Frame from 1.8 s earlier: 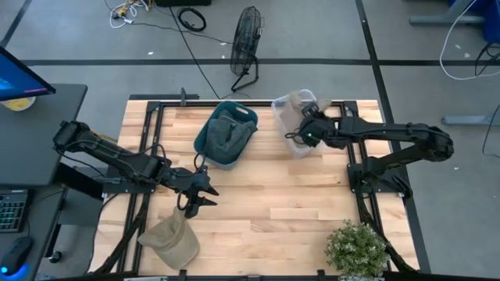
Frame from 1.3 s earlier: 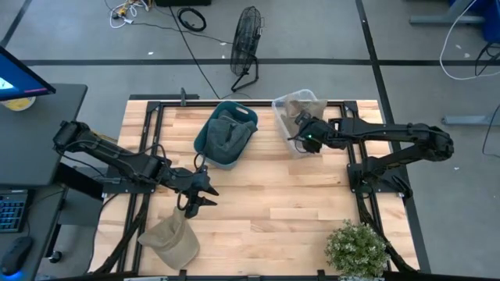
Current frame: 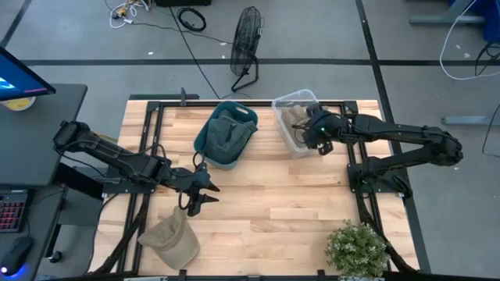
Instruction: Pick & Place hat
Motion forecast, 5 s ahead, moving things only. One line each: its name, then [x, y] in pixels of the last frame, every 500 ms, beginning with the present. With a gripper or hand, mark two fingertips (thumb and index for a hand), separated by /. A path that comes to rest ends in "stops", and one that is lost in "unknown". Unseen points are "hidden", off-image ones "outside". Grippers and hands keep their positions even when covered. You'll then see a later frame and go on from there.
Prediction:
beige baseball cap: [171, 240] [171, 240] [171, 240] [171, 240] [171, 240] [172, 241] [202, 228] [224, 201] [235, 186] stops
robot's left gripper: [220, 191]/[218, 200] [220, 191]/[218, 200] [210, 188]/[210, 197] [183, 204]/[187, 211] [167, 231]/[173, 236] [174, 241]/[178, 247] [204, 235]/[205, 236] [228, 203]/[228, 204] [234, 190]/[234, 191] [236, 191]/[236, 191] [237, 186]/[236, 187]
robot's right gripper: [306, 130]/[305, 125] [297, 126]/[297, 126] [295, 136]/[295, 136] [295, 127]/[295, 127] [295, 128]/[296, 127] [284, 143]/[285, 134] [271, 170]/[268, 159] [251, 192]/[245, 180] [242, 194]/[237, 180] [248, 185]/[244, 172] [248, 181]/[247, 178]

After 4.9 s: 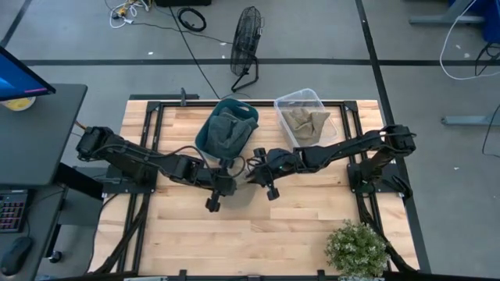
beige baseball cap: [235, 183] [242, 186] [261, 173] [294, 127] [303, 112] [304, 112] [301, 113] [300, 114] [293, 120] [298, 123] [298, 122]
robot's left gripper: [237, 187]/[236, 187] [238, 184]/[237, 190] [247, 178]/[246, 187] [247, 177]/[247, 185] [248, 172]/[247, 180] [245, 172]/[245, 180] stops
robot's right gripper: [248, 182]/[246, 177] [250, 184]/[250, 184] [271, 178]/[271, 178] [310, 120]/[310, 120] [315, 111]/[315, 110] [306, 120]/[309, 118] [309, 105]/[316, 98] [308, 111]/[312, 103] [296, 130]/[299, 122] [305, 142]/[310, 136] [305, 127]/[309, 122]

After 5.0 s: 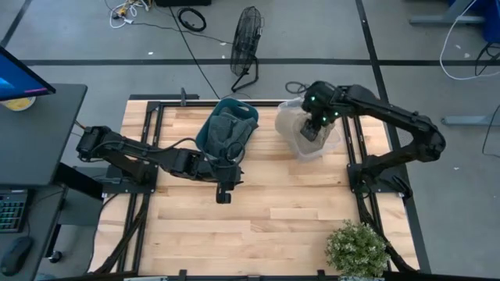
beige baseball cap: [298, 123] [301, 122] [304, 121] [305, 122] [305, 122] [314, 120] [314, 123] [315, 126] stops
robot's left gripper: [243, 173]/[243, 181] [243, 173]/[243, 181] [242, 173]/[242, 181] [241, 173]/[241, 181] [241, 173]/[241, 181] [241, 173]/[241, 181] [241, 173]/[241, 181] [241, 173]/[241, 181] [240, 173]/[241, 180] [218, 149]/[220, 157] [200, 147]/[202, 154]
robot's right gripper: [306, 129]/[311, 123] [288, 128]/[292, 123] [295, 124]/[300, 118] [305, 127]/[311, 122] [302, 130]/[306, 127] [319, 117]/[319, 116] [322, 133]/[322, 133] [319, 137]/[320, 137] [318, 131]/[321, 129] [302, 128]/[305, 124] [300, 154]/[301, 148]

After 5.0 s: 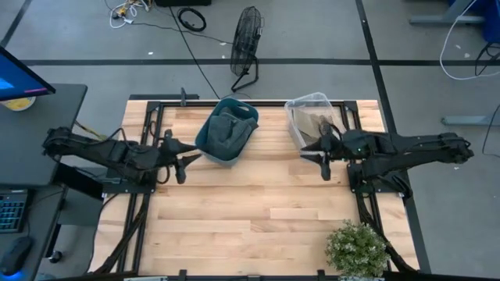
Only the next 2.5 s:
human hand: outside outside outside [0, 272]/[8, 258] [0, 258]/[12, 245] [0, 258]/[12, 246]
robot's left gripper: [200, 147]/[202, 154] [193, 149]/[195, 155] stops
robot's right gripper: [300, 154]/[301, 148] [309, 162]/[309, 156] [312, 165]/[312, 159] [314, 172]/[312, 166] stops

